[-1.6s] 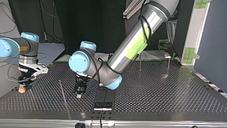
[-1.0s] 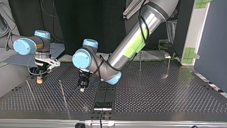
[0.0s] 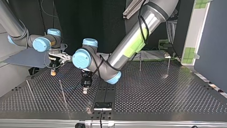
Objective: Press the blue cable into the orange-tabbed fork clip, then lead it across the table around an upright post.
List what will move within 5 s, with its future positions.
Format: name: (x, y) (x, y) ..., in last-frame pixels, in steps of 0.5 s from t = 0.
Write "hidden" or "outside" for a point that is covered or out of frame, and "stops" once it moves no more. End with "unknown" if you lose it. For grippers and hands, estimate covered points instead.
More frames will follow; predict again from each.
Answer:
blue cable: (75, 87) (76, 86) (77, 85) (77, 83) (78, 82) (79, 81) (79, 80) (80, 80) (80, 80) (79, 80) (78, 80)
robot's left gripper: (86, 90) (87, 89) (88, 90) (90, 90) (90, 90) (92, 89) (94, 89) (98, 90) (94, 88) (82, 91) (68, 79)
robot's right gripper: (55, 72) (58, 67) (63, 62) (66, 58) (68, 53) (67, 51) (66, 52) stops

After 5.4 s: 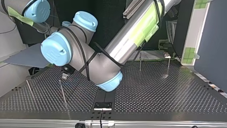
robot's left gripper: (67, 74) (70, 76) (71, 77) (74, 78) (69, 77) (64, 78) (69, 76) (69, 82) (69, 83) (74, 84) (75, 93)

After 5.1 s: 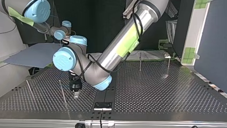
robot's left gripper: (75, 95) (73, 100) (67, 104) (73, 102) (75, 100) (79, 91) (76, 89) (74, 87) (71, 84) (67, 80) (66, 77)

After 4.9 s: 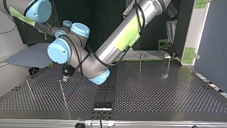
robot's left gripper: (67, 77) (65, 76) (71, 77) (75, 76) (73, 76) (58, 67) (59, 70) (57, 68) (56, 63) (63, 58) (71, 54)

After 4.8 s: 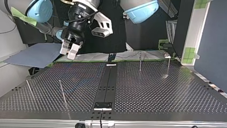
robot's left gripper: (68, 55) (76, 51) (85, 47) (97, 45) (107, 42) (118, 38) (128, 35) (131, 42) stops

